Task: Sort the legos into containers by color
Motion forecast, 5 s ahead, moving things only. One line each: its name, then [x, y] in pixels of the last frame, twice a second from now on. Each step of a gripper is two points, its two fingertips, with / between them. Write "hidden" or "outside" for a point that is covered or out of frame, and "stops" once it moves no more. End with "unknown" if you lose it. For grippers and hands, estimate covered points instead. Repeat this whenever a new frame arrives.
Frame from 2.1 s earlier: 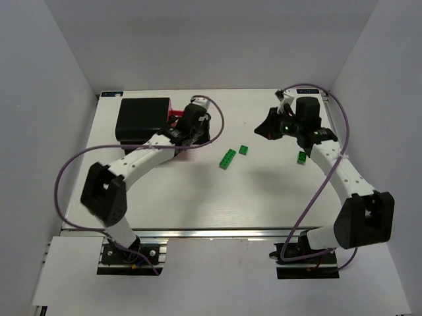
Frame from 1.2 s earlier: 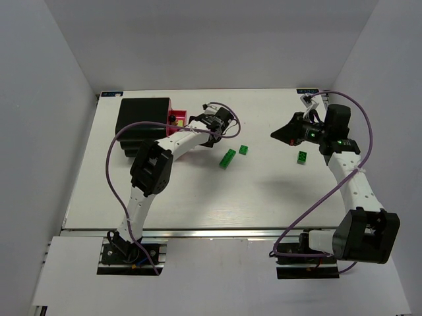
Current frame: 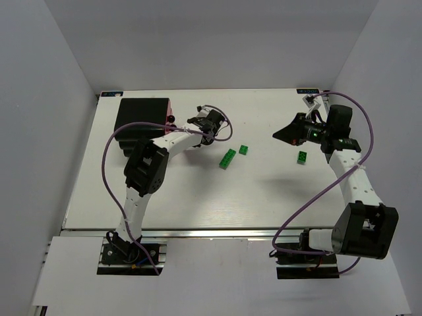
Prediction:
robot's left gripper: [181, 141]/[181, 141] [177, 140]/[179, 141] [173, 136]/[179, 140] [172, 136]/[178, 140] [173, 136]/[176, 138] [183, 138]/[185, 139] [189, 137]/[194, 141] [179, 131]/[186, 136] [178, 132]/[184, 136] [179, 132]/[184, 136] [177, 135]/[181, 138]

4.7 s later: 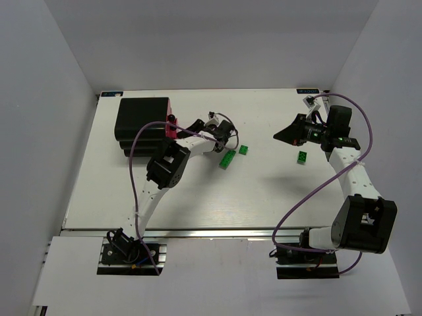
pink bottom drawer: [166, 136] [165, 136] [165, 136] [174, 136] stops
robot's left gripper: [178, 134]/[183, 137] [177, 135]/[180, 138] [178, 135]/[181, 137] [189, 135]/[192, 138] [192, 132]/[199, 137] [217, 136]/[219, 137] [229, 159]/[244, 168] [229, 163]/[236, 167] [221, 158]/[235, 165] [222, 151]/[236, 159] [224, 151]/[235, 164]
robot's right gripper: [274, 135]/[274, 135] [274, 135]/[274, 135] [274, 135]/[274, 135] [274, 135]/[274, 135] [274, 135]/[274, 135] [271, 138]/[278, 136] [278, 136]/[282, 135] stops

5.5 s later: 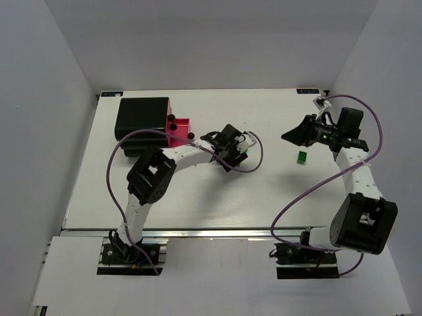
long green lego brick: hidden [233, 161] [233, 161] [233, 162] [233, 162] [232, 164] [232, 166] [224, 164] [224, 164] [226, 163] [228, 163]
robot's left gripper: [224, 155]/[232, 167] [222, 157]/[229, 167] [223, 160]/[230, 170] [223, 162]/[229, 170] [223, 167]/[227, 172] [226, 163]/[230, 168] [228, 174]/[232, 178] [210, 171]/[215, 176] [213, 172]/[218, 177] [214, 170]/[219, 175] [216, 169]/[220, 175]
robot's right gripper: [282, 135]/[285, 135] [282, 135]/[285, 135] [282, 135]/[285, 135] [282, 135]/[285, 135] [280, 136]/[285, 134] [275, 141]/[280, 137] [259, 166]/[257, 156] [240, 164]/[243, 160] [230, 157]/[234, 157] [227, 159]/[230, 159] [228, 160]/[228, 160]

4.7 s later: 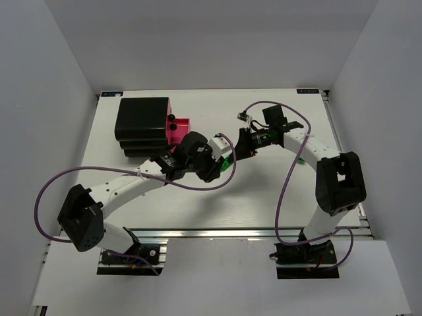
long green lego brick: [227, 163] [228, 163] [239, 155] [245, 153] [236, 149] [224, 145] [182, 135] [178, 134] [176, 138] stops
robot's left gripper: [216, 170]/[220, 175] [215, 168]/[220, 173] [189, 145]/[196, 148] [180, 132]/[185, 135] [175, 132]/[185, 138] [179, 142]/[182, 142] [158, 165]/[169, 167] [154, 171]/[166, 173] [172, 171]/[172, 171] [210, 163]/[221, 165] [236, 150]/[249, 153]
robot's right gripper: [227, 160]/[229, 160] [229, 160]/[229, 160] [239, 153]/[240, 152] [244, 151]/[245, 150] [245, 150]/[246, 150] [225, 144]/[226, 144] [187, 132]/[188, 132] [177, 128]/[181, 128] [186, 131]/[186, 131] [262, 118]/[275, 118] [286, 134]/[297, 135]

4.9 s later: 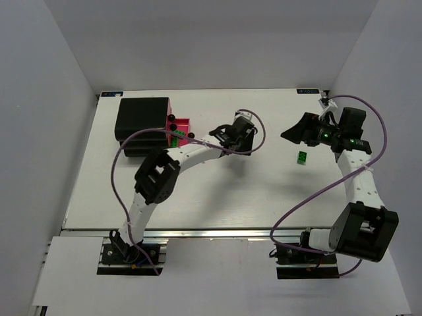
medium green lego brick: [302, 157] [302, 157] [302, 157] [302, 157] [302, 157] [302, 157] [302, 157] [302, 157] [302, 157] [301, 155] [286, 154]
robot's left gripper: [234, 147]/[248, 150] [237, 147]/[250, 151] [238, 149]/[244, 151] [191, 124]/[198, 125] [186, 121]/[193, 122] [179, 117]/[185, 118] [185, 114]/[190, 115] [197, 146]/[210, 154] [175, 141]/[192, 152] stops
robot's right gripper: [282, 134]/[293, 135] [291, 134]/[301, 136] [293, 137]/[302, 138] [296, 140]/[296, 140] [296, 139]/[296, 139] [296, 140]/[296, 140] [296, 140]/[296, 140] [296, 155]/[313, 153] [297, 149]/[314, 150] [294, 155]/[308, 156] [293, 156]/[300, 156]

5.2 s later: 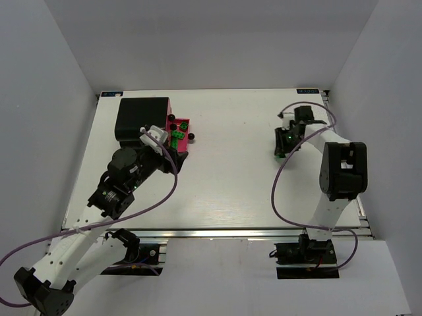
pink bottom drawer: [177, 136] [177, 136] [177, 136] [177, 136] [177, 136] [177, 136] [176, 136] [173, 136] [166, 136] [161, 136] [160, 136]
medium green lego brick: [280, 154] [202, 124] [180, 135] [180, 138] [182, 143] hidden hidden hidden hidden hidden hidden
robot's left gripper: [169, 141]/[187, 151] [151, 137]/[172, 145] [149, 137]/[171, 144] [149, 137]/[171, 145] [170, 143]/[170, 143] [211, 146]/[211, 146] [203, 143]/[205, 144] [189, 139]/[200, 143] [178, 137]/[191, 142] [173, 139]/[183, 143] [182, 146]/[185, 147]
robot's right gripper: [275, 154]/[281, 153] [198, 121]/[203, 119] [177, 132]/[182, 132] [172, 130]/[180, 130] [193, 133]/[193, 133] [263, 133]/[263, 133] [281, 134]/[281, 134] [283, 134]/[283, 134] stops

